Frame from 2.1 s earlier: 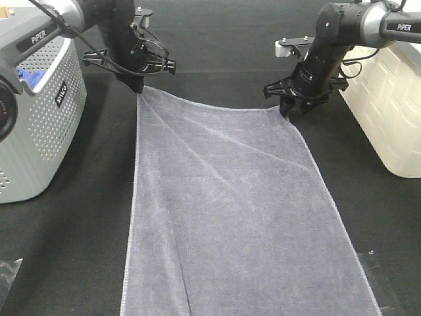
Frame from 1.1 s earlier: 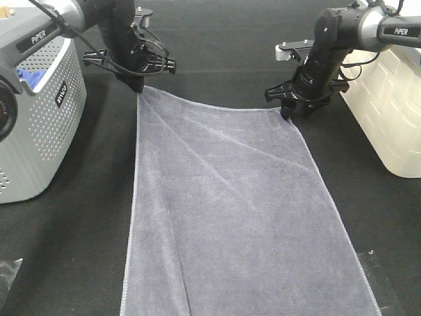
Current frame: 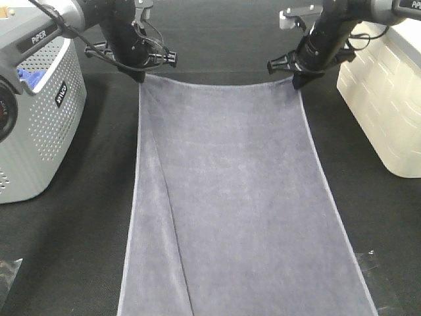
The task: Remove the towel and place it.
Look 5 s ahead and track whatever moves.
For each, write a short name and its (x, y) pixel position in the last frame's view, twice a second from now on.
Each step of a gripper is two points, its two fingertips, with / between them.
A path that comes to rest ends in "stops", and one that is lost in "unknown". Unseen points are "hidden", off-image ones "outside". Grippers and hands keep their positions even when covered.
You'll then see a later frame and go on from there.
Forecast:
grey towel: (232, 211) (229, 201) (226, 193) (226, 192) (226, 193) (226, 197) stops
left gripper: (139, 82)/(143, 82) (144, 55)/(148, 55) (152, 42)/(156, 42) (159, 41)/(162, 41) (156, 40)/(160, 41) (150, 53)/(154, 54) (145, 58)/(159, 58) (148, 44)/(166, 43) (157, 22)/(172, 22) outside outside
right gripper: (295, 88)/(299, 88) (293, 61)/(297, 62) (288, 38)/(292, 39) (281, 34)/(285, 35) (276, 37)/(279, 38) (276, 53)/(280, 53) (271, 63)/(284, 63) (274, 52)/(290, 51) (285, 28)/(294, 28) (299, 4)/(332, 2) outside

